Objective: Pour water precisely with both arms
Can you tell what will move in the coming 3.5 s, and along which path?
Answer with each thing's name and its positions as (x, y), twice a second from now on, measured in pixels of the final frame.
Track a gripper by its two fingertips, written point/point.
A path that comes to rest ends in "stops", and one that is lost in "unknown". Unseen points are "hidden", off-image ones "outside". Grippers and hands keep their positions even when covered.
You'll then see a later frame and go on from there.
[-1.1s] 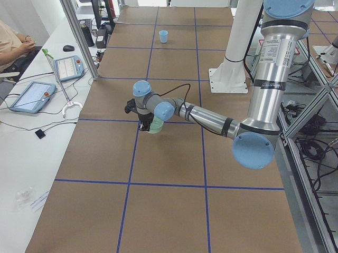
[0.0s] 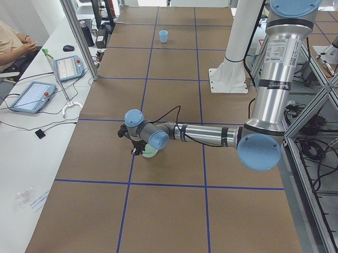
robot's left gripper: (141, 153)/(143, 151) (128, 158)/(136, 145) (118, 170)/(128, 154) (121, 183)/(130, 164) (130, 187)/(135, 167) (135, 193)/(139, 173) (139, 196)/(142, 176) (143, 198)/(146, 177)

